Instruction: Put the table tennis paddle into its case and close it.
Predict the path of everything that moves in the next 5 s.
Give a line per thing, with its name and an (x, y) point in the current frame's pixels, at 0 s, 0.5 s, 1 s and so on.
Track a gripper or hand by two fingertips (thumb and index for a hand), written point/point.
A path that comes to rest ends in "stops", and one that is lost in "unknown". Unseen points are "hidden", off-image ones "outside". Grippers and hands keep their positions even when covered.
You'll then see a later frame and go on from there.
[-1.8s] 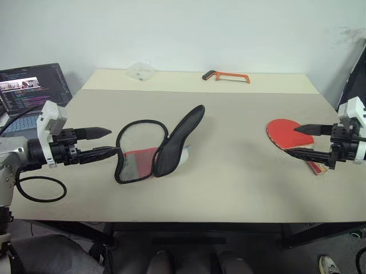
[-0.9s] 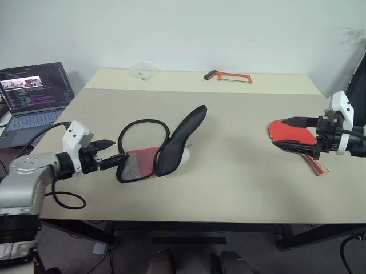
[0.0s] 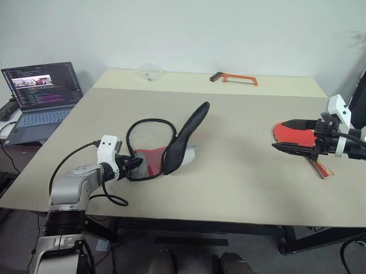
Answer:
red and black paddle case: (166, 144) (170, 124) (182, 115) (175, 121) (175, 126) (176, 127) (183, 126) (192, 125) (188, 128) (181, 129) (178, 129)
red table tennis paddle: (300, 144) (300, 144) (300, 144) (300, 144) (300, 144) (300, 144) (300, 144) (300, 144) (298, 143) (294, 141) (291, 140)
left gripper: (141, 160)/(143, 160) (138, 130)/(139, 132) (167, 119)/(169, 122) (153, 125)/(154, 127) (149, 129)/(150, 131) (151, 131)/(153, 133) (161, 133)/(163, 136) (171, 135)/(175, 140) (148, 130)/(157, 141) (117, 125)/(129, 141) (116, 132)/(127, 148)
right gripper: (281, 124)/(272, 145) (278, 123)/(269, 144) (278, 122)/(269, 143) (278, 123)/(269, 144) (278, 123)/(269, 144) (280, 124)/(269, 145) (279, 124)/(268, 145) (265, 124)/(253, 140) (234, 129)/(226, 136) (210, 137)/(213, 143) (196, 138)/(200, 144)

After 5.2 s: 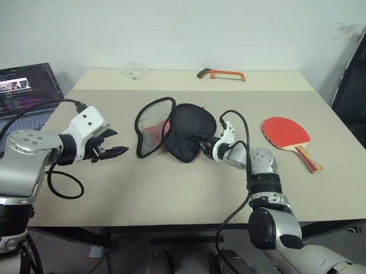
red and black paddle case: (175, 130) (174, 127) (183, 119) (195, 123) (204, 123) (212, 124) stops
red table tennis paddle: (290, 139) (290, 139) (290, 139) (290, 139) (290, 139) (290, 139) (292, 139) (292, 139) (286, 127) (259, 94) (226, 110)
left gripper: (118, 133)/(129, 148) (120, 132)/(132, 148) (123, 131)/(134, 146) (124, 130)/(136, 145) (126, 129)/(137, 144) (128, 127)/(139, 143) (145, 130)/(153, 147) (150, 128)/(158, 146) (151, 128)/(159, 145) (151, 128)/(159, 146) (152, 133)/(160, 150)
right gripper: (190, 138)/(194, 144) (196, 136)/(198, 139) (216, 118)/(217, 120) (228, 125)/(230, 127) (237, 127)/(239, 129) (246, 123)/(252, 128) (303, 139)/(307, 146) (295, 156)/(299, 158) (288, 143)/(290, 145) (260, 113)/(261, 115) (224, 124)/(226, 126)

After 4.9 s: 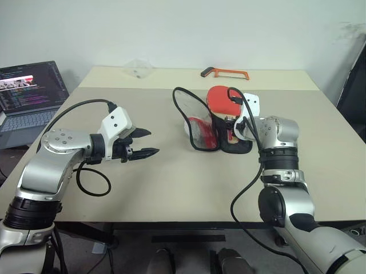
red and black paddle case: (214, 123) (214, 123) (216, 123) (221, 124) (216, 123) (229, 123) (235, 126) (235, 126) (234, 126) (228, 126) (226, 126)
red table tennis paddle: (225, 108) (229, 118) (232, 120) (238, 122) (233, 122) (241, 123) (235, 122) (235, 122) (234, 122) (228, 122) (225, 123)
left gripper: (152, 133)/(160, 150) (153, 133)/(161, 151) (153, 132)/(161, 150) (154, 130)/(162, 146) (180, 139)/(182, 143) (228, 124)/(231, 128) (219, 135)/(222, 139) (177, 141)/(184, 156) (154, 144)/(164, 166) (156, 143)/(167, 165) (159, 143)/(170, 165)
right gripper: (224, 122)/(225, 124) (226, 130)/(228, 133) (236, 121)/(242, 124) (287, 95)/(262, 103) (265, 124)/(253, 145) (267, 124)/(253, 144) (301, 94)/(279, 109) (272, 117)/(270, 130) (245, 132)/(256, 144) (235, 132)/(243, 144) (228, 135)/(233, 144)

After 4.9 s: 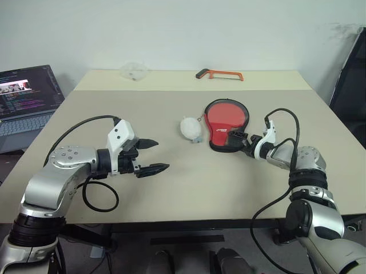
red and black paddle case: (226, 126) (224, 130) (221, 145) (217, 169) (217, 176) (218, 176) (218, 176) (218, 176) (219, 177) (220, 179) (221, 180)
red table tennis paddle: (226, 122) (223, 126) (219, 141) (215, 164) (216, 171) (217, 171) (217, 171) (217, 171) (217, 172) (219, 173) (220, 175)
grey and white plush keychain: (191, 129) (190, 130) (186, 129) (179, 128) (177, 128) (178, 128) (179, 129) (182, 129) (184, 129) hidden (219, 112)
white handheld controller: hidden hidden hidden hidden hidden hidden hidden hidden hidden (31, 89) (71, 98)
left gripper: (158, 143)/(170, 165) (160, 144)/(171, 166) (161, 144)/(171, 166) (161, 144)/(170, 166) (159, 142)/(168, 164) (159, 129)/(171, 148) (169, 121)/(182, 138) (181, 124)/(190, 137) (187, 123)/(192, 131) (197, 115)/(201, 119) (217, 111)/(223, 113)
right gripper: (228, 134)/(234, 143) (226, 143)/(229, 149) (223, 165)/(224, 169) (223, 196)/(223, 200) (233, 205)/(234, 209) (235, 165)/(227, 173) (223, 144)/(209, 154) (216, 149)/(203, 158) (214, 151)/(201, 161) (209, 158)/(199, 167) (205, 165)/(197, 174)
human hand: outside outside outside outside outside outside outside outside outside (41, 102)/(33, 75) (80, 115)/(81, 87)

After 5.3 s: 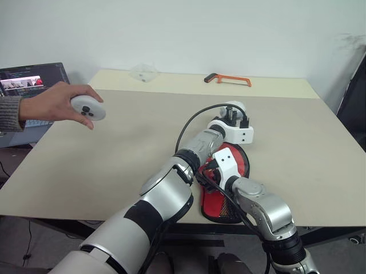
grey and white plush keychain: (233, 112) (252, 117) (247, 122) (237, 124) (230, 125) (228, 122) (228, 121) (230, 120) (236, 119) (244, 118) (254, 121)
white handheld controller: (86, 108) (88, 148) hidden hidden hidden hidden hidden (8, 121) (18, 118) (29, 116) (33, 137)
left gripper: (229, 111)/(235, 113) (247, 120)/(252, 123) (245, 113)/(250, 123) (239, 103)/(244, 121) (230, 96)/(236, 121) (214, 111)/(223, 131) (216, 145)/(227, 161) (217, 148)/(226, 158) (224, 153)/(231, 159) (229, 159)/(234, 162) (235, 163)/(238, 165)
right gripper: (205, 167)/(196, 175) (207, 170)/(198, 178) (209, 167)/(198, 176) (211, 164)/(198, 175) (218, 160)/(203, 173) (237, 142)/(225, 157) (244, 112)/(229, 117) (232, 115)/(223, 124) (237, 116)/(230, 123) (245, 116)/(240, 122) (255, 119)/(251, 125)
human hand: (92, 128)/(102, 102) (85, 168)/(108, 147) outside outside outside outside outside (0, 108)/(30, 123) (4, 102)/(44, 120) (10, 97)/(57, 117) (12, 118)/(63, 140)

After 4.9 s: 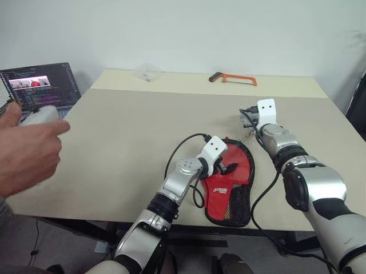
red and black paddle case: (228, 182) (233, 183) (237, 185) (240, 190) (238, 198) (237, 198) (237, 201) (237, 203) (230, 196) stops
red table tennis paddle: (227, 176) (232, 177) (236, 179) (241, 184) (239, 191) (238, 192) (238, 194) (238, 196) (230, 190) stops
grey and white plush keychain: (252, 119) (263, 132) (274, 156) (283, 190) (276, 209) (272, 211) (268, 223) (264, 230) (265, 208) (271, 205) (271, 205)
white handheld controller: (39, 124) (10, 192) hidden hidden hidden hidden hidden hidden hidden hidden hidden
left gripper: (234, 163)/(238, 164) (237, 166)/(241, 167) (239, 167)/(242, 168) (241, 169)/(245, 170) (242, 170)/(245, 171) (240, 170)/(244, 172) (241, 172)/(245, 173) (241, 172)/(245, 174) (224, 158)/(233, 175) (190, 135)/(194, 156) (190, 142)/(195, 164)
right gripper: (252, 116)/(248, 122) (266, 130)/(262, 135) (282, 155)/(278, 162) (291, 190)/(289, 199) (282, 210)/(280, 221) (279, 211)/(277, 223) (276, 223)/(275, 234) (272, 229)/(272, 243) (278, 200)/(280, 235) (271, 144)/(261, 164) (256, 160)/(251, 167)
human hand: (14, 103)/(69, 126) (2, 181)/(36, 198) outside outside outside outside outside outside outside outside outside

